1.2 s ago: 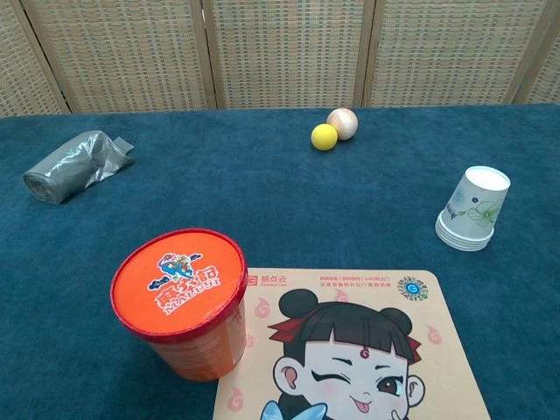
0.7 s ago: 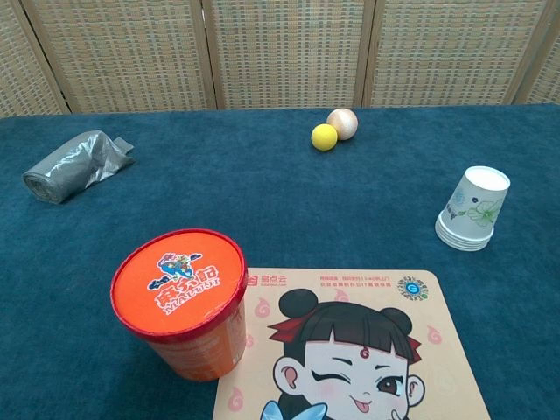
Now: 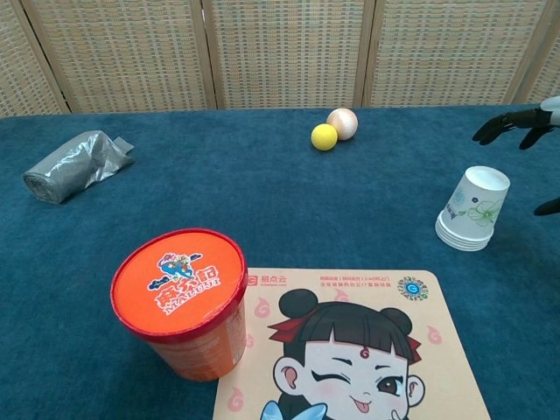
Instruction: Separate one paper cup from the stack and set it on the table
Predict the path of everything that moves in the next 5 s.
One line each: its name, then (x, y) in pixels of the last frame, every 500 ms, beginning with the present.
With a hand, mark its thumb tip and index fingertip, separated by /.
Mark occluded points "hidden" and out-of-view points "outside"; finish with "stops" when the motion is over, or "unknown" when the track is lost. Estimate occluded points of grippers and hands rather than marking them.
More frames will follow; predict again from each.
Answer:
stack of paper cups: (473, 209) (473, 209) (473, 204) (416, 121) (312, 85) (284, 79) (283, 89) (283, 87) (285, 83) (291, 85) (295, 84)
single floral paper cup: (470, 214) (470, 214) (471, 209) (411, 127) (304, 90) (277, 82) (276, 93) (276, 90) (277, 84) (283, 88) (287, 87)
left robot hand: outside outside outside outside (5, 126)/(32, 2) (138, 110)/(167, 5) (220, 100)/(243, 34) (236, 80)/(253, 36) (241, 74)/(262, 42) (250, 77)/(261, 56) (253, 76)/(259, 59)
right robot hand: (535, 213)/(473, 139) (506, 221)/(460, 171) (487, 208)/(465, 172) (432, 122)/(417, 81) (326, 74)/(322, 63) (298, 63)/(303, 61) (297, 73)/(303, 70) (298, 70)/(303, 67) (301, 69)/(305, 67) (307, 71)/(311, 69) (311, 69)/(316, 67)

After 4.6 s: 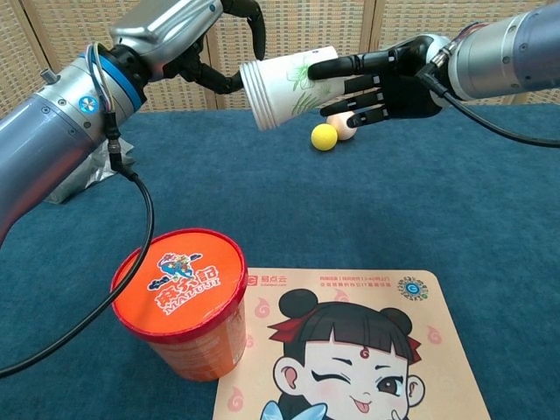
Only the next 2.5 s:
stack of paper cups: (292, 86) (295, 84) (327, 71) (373, 85) (412, 117) (441, 140)
single floral paper cup: (284, 88) (287, 87) (220, 88) (147, 112) (124, 157) (118, 199)
left robot hand: (251, 77)/(260, 60) (254, 76)/(259, 59) (208, 63)/(218, 59) (155, 78)/(166, 84) (133, 131)/(153, 108) (124, 179)/(157, 118)
right robot hand: (308, 72)/(312, 70) (312, 69)/(317, 67) (341, 57)/(344, 59) (384, 76)/(383, 68) (423, 115)/(414, 90) (452, 145)/(435, 108)

